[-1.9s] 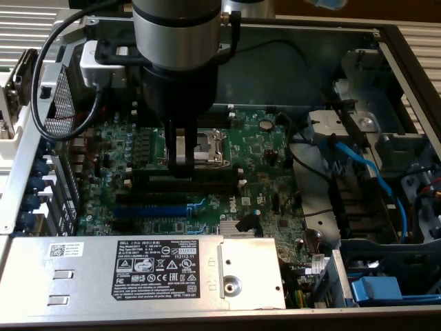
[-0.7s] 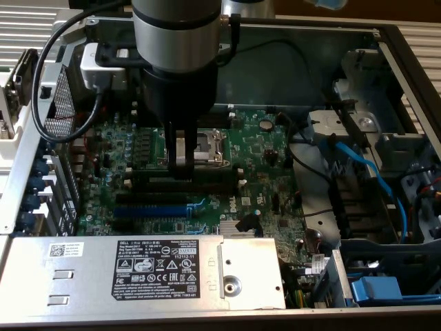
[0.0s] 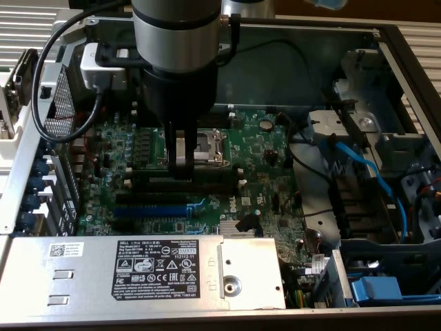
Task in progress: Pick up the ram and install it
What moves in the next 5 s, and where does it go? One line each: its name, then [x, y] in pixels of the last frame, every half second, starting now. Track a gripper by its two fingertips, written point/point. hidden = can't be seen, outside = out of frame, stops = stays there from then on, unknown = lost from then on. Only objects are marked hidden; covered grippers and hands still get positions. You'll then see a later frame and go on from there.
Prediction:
black robot gripper: [183, 180]/[183, 177] [183, 180]/[183, 175] [183, 183]/[183, 173] [183, 183]/[183, 172] [183, 183]/[183, 171] [183, 181]/[183, 169] [183, 178]/[183, 166] [183, 175]/[183, 163] [183, 174]/[183, 163] [183, 171]/[183, 167] [183, 170]/[183, 168]

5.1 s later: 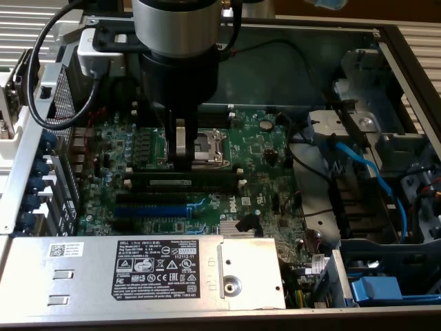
black robot gripper: [183, 170]/[183, 168] [184, 170]/[184, 168] [187, 171]/[187, 168] [189, 171]/[189, 168] [190, 172]/[190, 169] stops

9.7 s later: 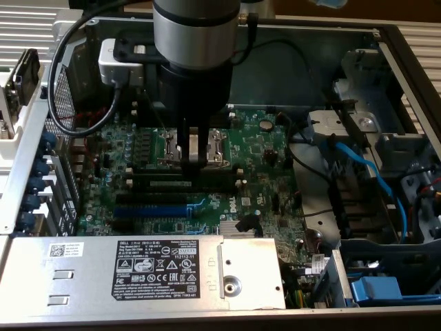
black robot gripper: [192, 177]/[192, 174] [192, 177]/[192, 174] [192, 177]/[192, 174] [192, 177]/[192, 174] [192, 176]/[192, 173] [192, 174]/[192, 171] [192, 170]/[192, 167] [192, 166]/[192, 163] stops

